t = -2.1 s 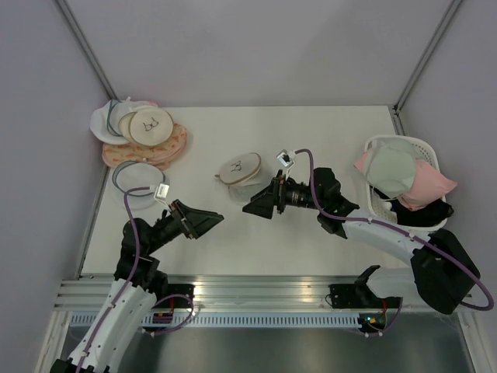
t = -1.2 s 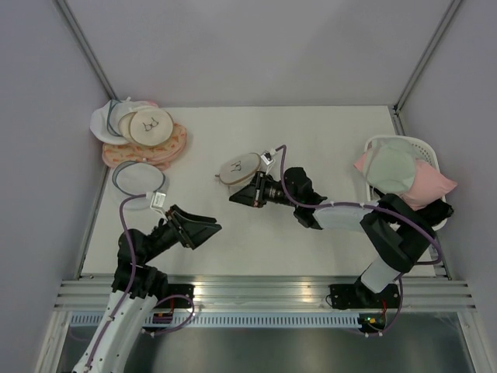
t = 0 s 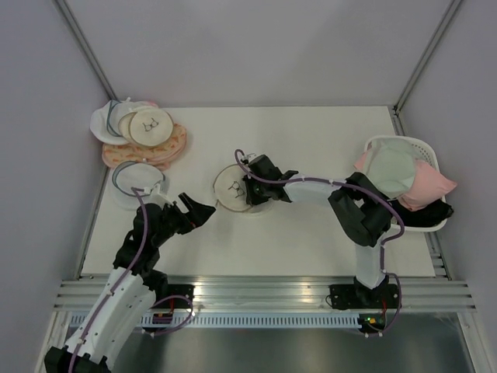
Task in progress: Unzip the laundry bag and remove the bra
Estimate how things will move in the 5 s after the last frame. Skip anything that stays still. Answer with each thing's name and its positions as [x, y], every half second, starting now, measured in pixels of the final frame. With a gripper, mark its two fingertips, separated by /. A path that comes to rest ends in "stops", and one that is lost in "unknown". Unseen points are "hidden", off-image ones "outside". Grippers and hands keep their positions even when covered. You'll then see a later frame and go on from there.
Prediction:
round white mesh laundry bag: [241, 189] [259, 211] [259, 211] [258, 211] [259, 210] [257, 207] [244, 199] [246, 201] [247, 202] [243, 206] [237, 212]
robot's left gripper: [198, 215]/[214, 208] [218, 204]/[233, 203] [223, 219]/[241, 221] [229, 221]/[245, 223] [240, 216]/[243, 217] [242, 214]/[242, 214] [237, 208]/[237, 208] [240, 206]/[240, 206] [240, 211]/[240, 211] [239, 217]/[239, 217] [225, 229]/[225, 229]
robot's right gripper: [248, 202]/[248, 202] [269, 220]/[269, 220] [269, 220]/[269, 220] [267, 220]/[267, 220] [267, 220]/[267, 220] [268, 211]/[275, 206] [255, 241]/[263, 234] [248, 242]/[256, 237] [246, 233]/[249, 231] [253, 231]/[253, 231] [268, 229]/[268, 229]

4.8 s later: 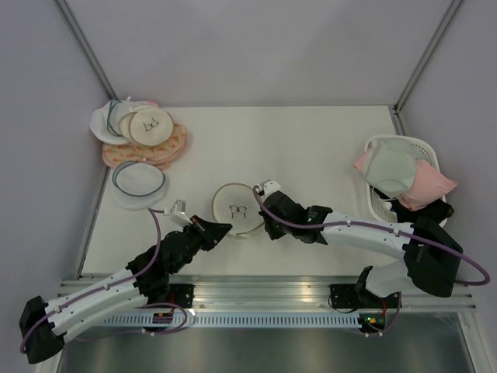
round white mesh laundry bag: [238, 211] [237, 216] [246, 205] [259, 203] [257, 202] [261, 203] [262, 203] [256, 205] [252, 207] [254, 208] [257, 204]
robot's left gripper: [230, 225]/[230, 225] [230, 234]/[230, 234] [234, 223]/[234, 223] [236, 197]/[244, 197] [226, 212]/[243, 206] [231, 226]/[243, 215] [233, 224]/[243, 213] [250, 216]/[251, 216] [243, 217]/[243, 217] [250, 222]/[250, 222] [233, 189]/[254, 184]
robot's right gripper: [266, 228]/[266, 228] [270, 226]/[270, 226] [279, 221]/[279, 221] [274, 233]/[274, 233] [260, 232]/[260, 232] [247, 236]/[247, 236] [246, 235]/[246, 235] [248, 238]/[248, 238] [270, 231]/[270, 231] [285, 212]/[285, 212] [284, 213]/[284, 213]

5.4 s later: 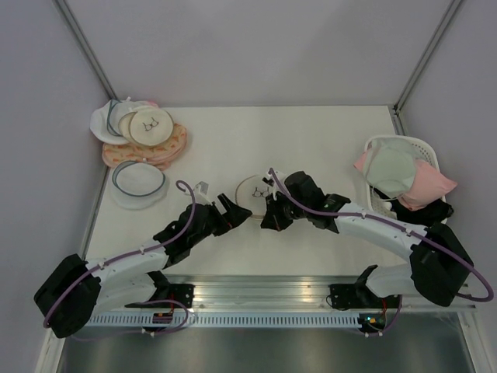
round white mesh laundry bag: [259, 200] [255, 205] [251, 207] [254, 200] [257, 196] [254, 201] [252, 208] [251, 210] [258, 208] [264, 207] [266, 206]
robot's left gripper: [234, 220]/[250, 211] [242, 213]/[248, 208] [242, 212]/[242, 212] [242, 215]/[242, 215] [237, 184]/[251, 180] [233, 219]/[245, 212] [243, 219]/[248, 215] [245, 216]/[245, 216] [237, 219]/[248, 210] [225, 219]/[237, 211] [232, 217]/[243, 210]
robot's right gripper: [262, 226]/[262, 226] [252, 236]/[252, 236] [260, 235]/[260, 235] [283, 217]/[283, 217] [283, 217]/[283, 217] [253, 231]/[253, 231] [248, 243]/[248, 243] [261, 243]/[261, 243] [285, 229]/[285, 229] [290, 225]/[290, 225] [290, 225]/[290, 225]

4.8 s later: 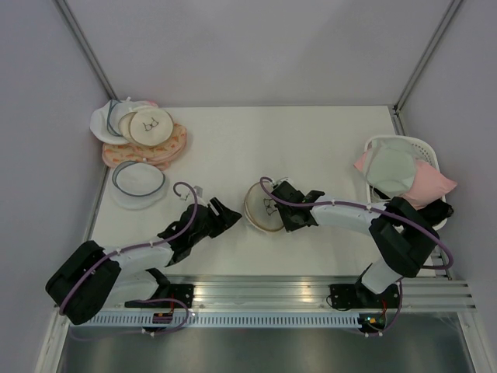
round white mesh laundry bag: [267, 207] [264, 204] [261, 202] [257, 204] [255, 206] [260, 211] [273, 218] [277, 221] stops
robot's left gripper: [228, 222]/[240, 214] [248, 209]/[250, 208] [244, 204]/[244, 204] [241, 206]/[241, 206] [241, 206]/[241, 206] [235, 208]/[235, 208] [231, 222]/[231, 222] [230, 216]/[239, 211] [223, 216]/[231, 210] stops
robot's right gripper: [291, 226]/[291, 226] [287, 223]/[287, 223] [283, 216]/[308, 210] [256, 201]/[281, 193] [236, 201]/[262, 193] [290, 198]/[319, 197] [272, 215]/[293, 209] [258, 216]/[260, 215] [243, 216]/[257, 211] [254, 207]/[254, 207] [254, 206]/[254, 206]

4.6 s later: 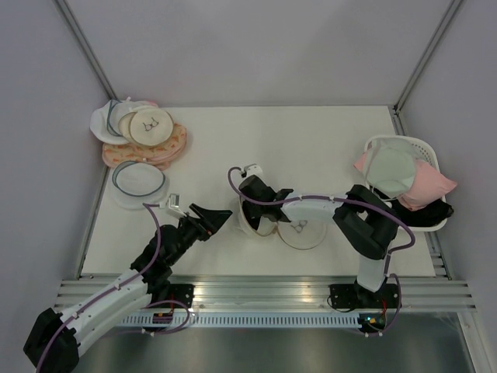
black bra: [252, 215] [261, 221] [265, 225] [265, 226] [267, 222] [305, 184] [382, 149] [443, 117] [467, 104] [476, 102] [426, 142]
robot's left gripper: [222, 218]/[230, 211] [220, 218]/[229, 211] [231, 201]/[242, 197] [245, 213]/[257, 212] [248, 212]/[248, 212] [245, 218]/[245, 218] [243, 218]/[243, 218] [238, 220]/[238, 220] [237, 222]/[237, 222] [237, 221]/[237, 221] [242, 222]/[242, 222]
robot's right gripper: [254, 207]/[254, 207] [254, 205]/[254, 205] [258, 211]/[258, 211] [257, 213]/[257, 213] [260, 208]/[260, 208] [303, 156]/[303, 156] [405, 121]/[405, 121] [479, 88]/[479, 88] outside outside [435, 142]/[435, 142]

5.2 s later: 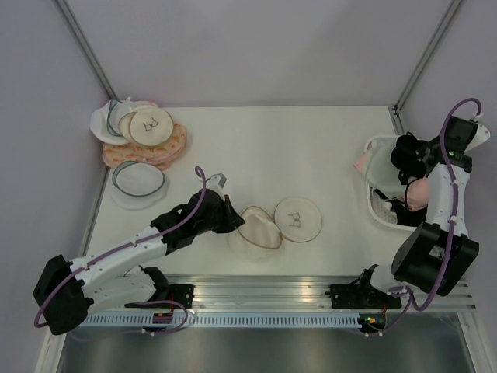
round white mesh laundry bag: [275, 227] [275, 227] [271, 226] [269, 225] [268, 225] [268, 224] [267, 222] [258, 217] [251, 217] stops
robot's left gripper: [243, 221]/[243, 221] [242, 217]/[242, 217] [237, 216]/[237, 216] [226, 221]/[226, 221] [224, 210]/[236, 205] [214, 204]/[230, 197] [201, 211]/[217, 204] [197, 215]/[213, 208] [189, 220]/[204, 211] [187, 224]/[203, 214] [191, 224]/[208, 216]
robot's right gripper: [427, 155]/[427, 155] [414, 129]/[432, 147] [325, 123]/[351, 130] [302, 193]/[327, 194] [302, 213]/[324, 215] [311, 221]/[321, 223] [317, 220]/[317, 220] [287, 178]/[287, 178] [232, 223]/[233, 222] [219, 219]/[241, 204] [251, 197]/[278, 184]

